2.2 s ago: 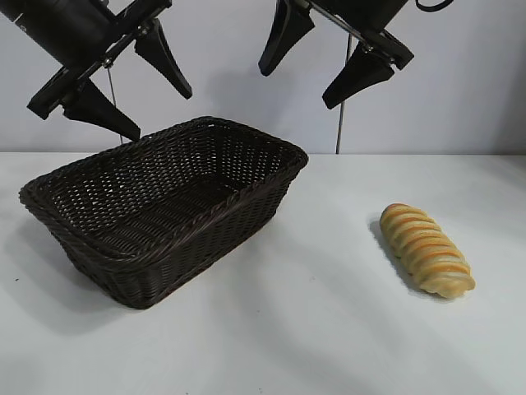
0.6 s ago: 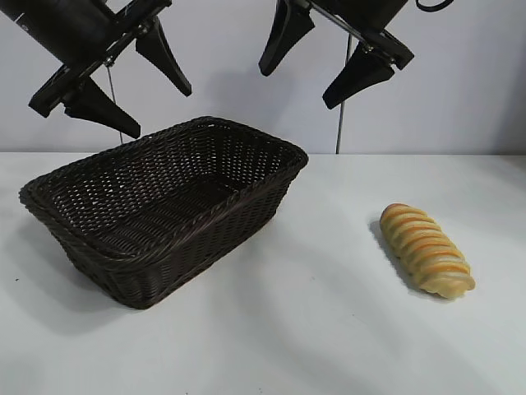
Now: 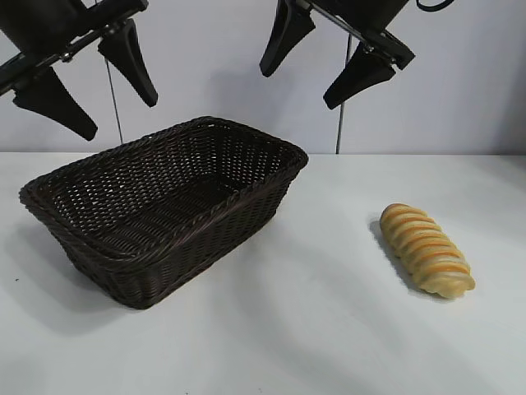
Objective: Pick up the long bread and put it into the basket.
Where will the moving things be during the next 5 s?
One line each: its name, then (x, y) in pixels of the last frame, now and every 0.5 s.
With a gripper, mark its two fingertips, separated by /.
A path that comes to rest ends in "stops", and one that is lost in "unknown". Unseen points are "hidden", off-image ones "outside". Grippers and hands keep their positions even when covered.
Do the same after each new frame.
dark wicker basket: (163, 209) (163, 209) (163, 209) (163, 209) (163, 209) (163, 209) (163, 209) (163, 209) (165, 208) (168, 209) (179, 197)
left gripper: (92, 138)/(154, 105) (50, 132)/(121, 99) (17, 175)/(95, 138) (1, 211)/(68, 169) (16, 229)/(87, 177) (29, 239)/(94, 186) (45, 270)/(106, 222) (59, 266)/(104, 229) (75, 257)/(90, 239) (76, 254)/(87, 239) (79, 235)/(90, 221)

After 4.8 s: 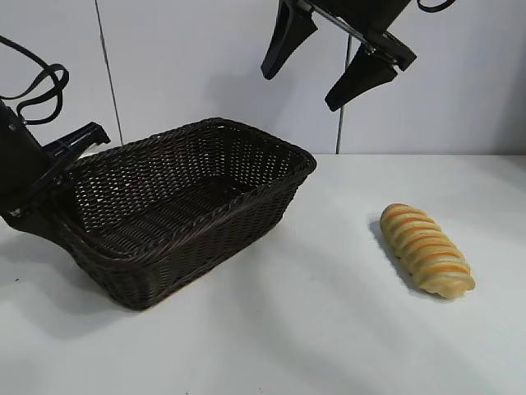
dark wicker basket: (170, 210) (189, 186) (196, 196) (202, 197) (208, 215) (209, 230) (208, 232) stops
left gripper: (76, 253)/(86, 239) (81, 217)/(93, 204) (76, 213)/(88, 204) (85, 199)/(98, 191) (97, 200)/(111, 193) (94, 207)/(115, 199) (82, 206)/(121, 192) (71, 203)/(126, 183) (58, 143)/(115, 121) (105, 150)/(162, 113) (103, 151)/(160, 115)
right gripper: (267, 79)/(330, 110) (267, 78)/(330, 109) (267, 78)/(330, 109) (267, 78)/(330, 109) (267, 78)/(330, 109) (267, 78)/(330, 110) (267, 79)/(330, 110) (267, 79)/(330, 110) (267, 79)/(330, 110) (267, 79)/(331, 110) (277, 82)/(341, 114)

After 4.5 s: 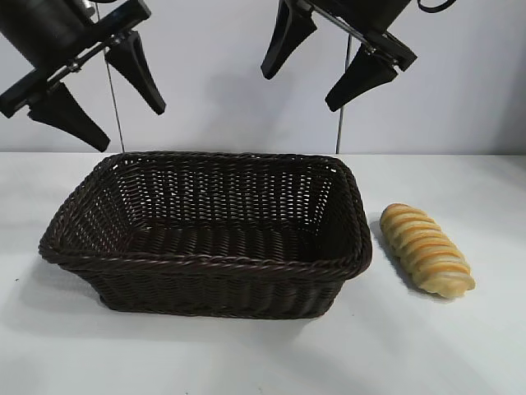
long striped bread: (426, 250) (426, 250) (426, 250) (426, 250) (426, 250) (426, 250) (426, 250) (426, 250) (427, 250) (429, 250) (427, 220)
right gripper: (267, 79)/(330, 110) (276, 82)/(340, 114) (285, 85)/(350, 117) (305, 91)/(372, 120) (368, 107)/(438, 125) (391, 122)/(465, 134) (396, 170)/(472, 179) (396, 197)/(470, 203) (402, 218)/(461, 221) (412, 237)/(446, 236) (416, 219)/(432, 216)

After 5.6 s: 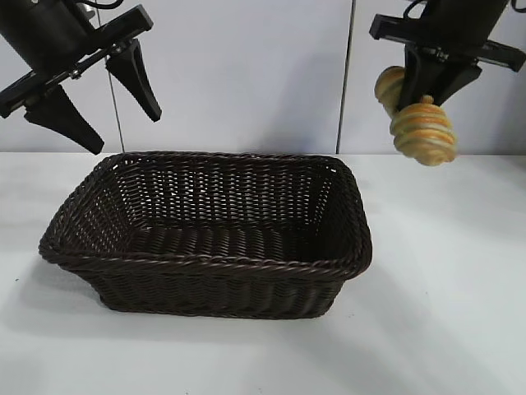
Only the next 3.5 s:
long striped bread: (415, 116) (376, 110) (305, 128) (270, 166) (257, 203) (251, 230) stops
right gripper: (404, 114)/(422, 113) (366, 107)/(384, 108) (295, 124)/(313, 125) (259, 162)/(277, 163) (236, 174)/(279, 178) (227, 158)/(295, 168) (251, 106)/(316, 126) (272, 73)/(335, 98)

